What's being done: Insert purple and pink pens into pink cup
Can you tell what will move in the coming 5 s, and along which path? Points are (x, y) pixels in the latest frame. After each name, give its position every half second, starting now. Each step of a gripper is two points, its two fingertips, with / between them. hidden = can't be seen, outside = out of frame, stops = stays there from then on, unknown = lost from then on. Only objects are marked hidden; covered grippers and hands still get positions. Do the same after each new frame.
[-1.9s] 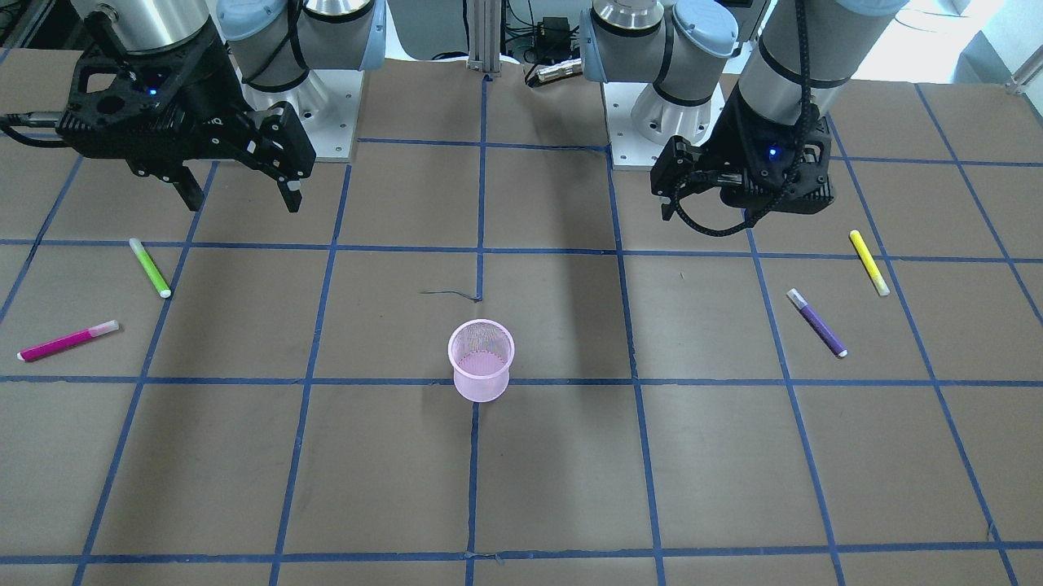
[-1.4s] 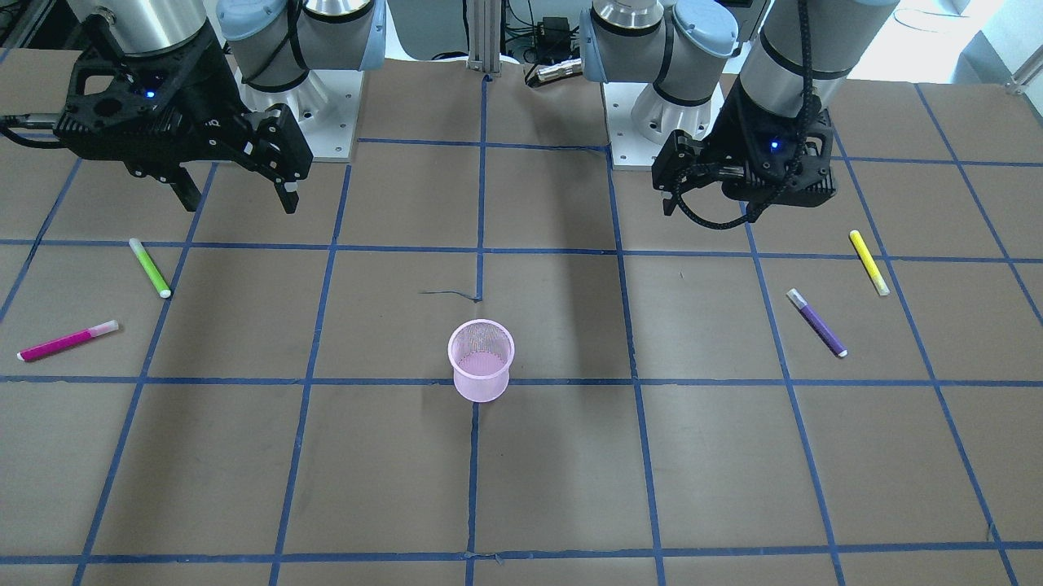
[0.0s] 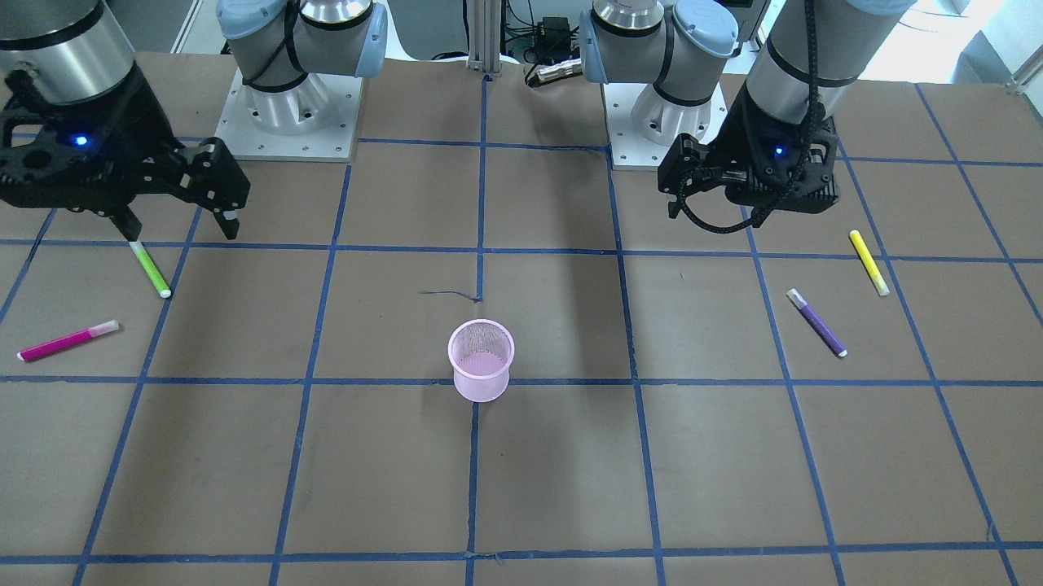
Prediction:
pink pen: (68, 340) (68, 340) (68, 340) (68, 340) (68, 340) (68, 340) (68, 340) (72, 337) (80, 330) (88, 323) (145, 316)
robot's left gripper: (748, 223)/(673, 214) (752, 233)/(676, 224) (757, 243)/(680, 235) (755, 238)/(679, 230) (801, 247)/(731, 247) (898, 273)/(844, 291) (902, 292)/(858, 314) (896, 317)/(854, 340) (879, 334)/(838, 356) (862, 339)/(827, 357) (856, 341)/(824, 358)
robot's right gripper: (190, 240)/(99, 245) (84, 262)/outside (21, 273)/outside (16, 284)/outside (29, 302)/outside (42, 319)/(24, 369) (46, 317)/(45, 360) (56, 324)/(56, 360) (59, 335)/(59, 350) (63, 327)/(61, 337) (109, 310)/(106, 322)

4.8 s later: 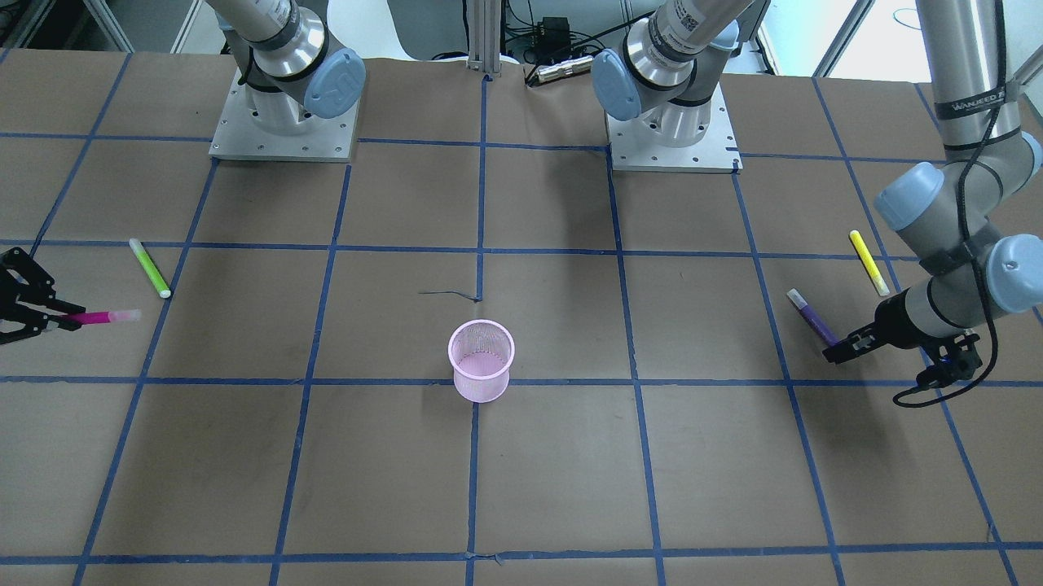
pink pen: (93, 319) (215, 311) (337, 303) (395, 318) (437, 338) (476, 356) stops
purple pen: (816, 322) (816, 322) (816, 322) (830, 324) (847, 327) (860, 329) (828, 338) (783, 348) (665, 369) (576, 361) (508, 348)
robot's left gripper: (858, 339)/(825, 357) (848, 346)/(827, 358) (840, 351)/(833, 355) (871, 360)/(863, 364) (902, 363)/(893, 368) (901, 364)/(891, 368) (893, 366)/(882, 370) (827, 386)/(817, 391) (687, 401)/(675, 405) (576, 376)/(564, 380) (528, 375)/(516, 378)
robot's right gripper: (83, 314)/(80, 325) (168, 297)/(164, 310) (310, 287)/(305, 299) (410, 312)/(408, 323) (433, 328)/(434, 338) (445, 331)/(448, 348) (448, 310)/(457, 361) (386, 291)/(375, 352) (279, 214)/(231, 270) (295, 211)/(208, 239) (286, 224)/(191, 229)

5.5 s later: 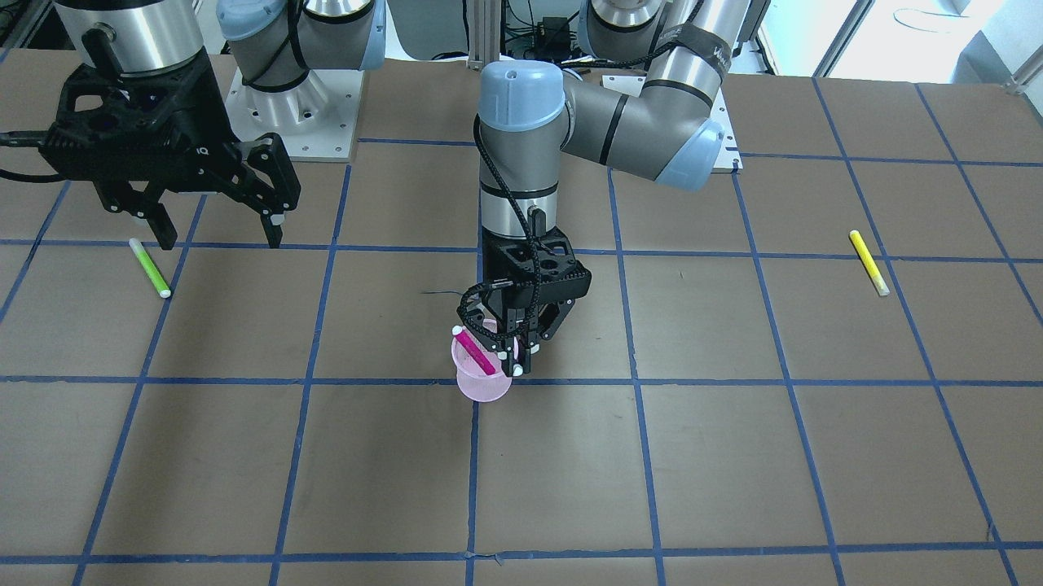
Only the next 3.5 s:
purple pen: (502, 345) (501, 348) (499, 352) (495, 357) stops
robot's left gripper: (520, 371)/(508, 373) (511, 373)/(499, 375) (520, 375)/(508, 377) (512, 366)/(482, 373) (517, 345)/(450, 356) (569, 343)/(497, 346) (712, 304)/(637, 300) (773, 249)/(698, 244)

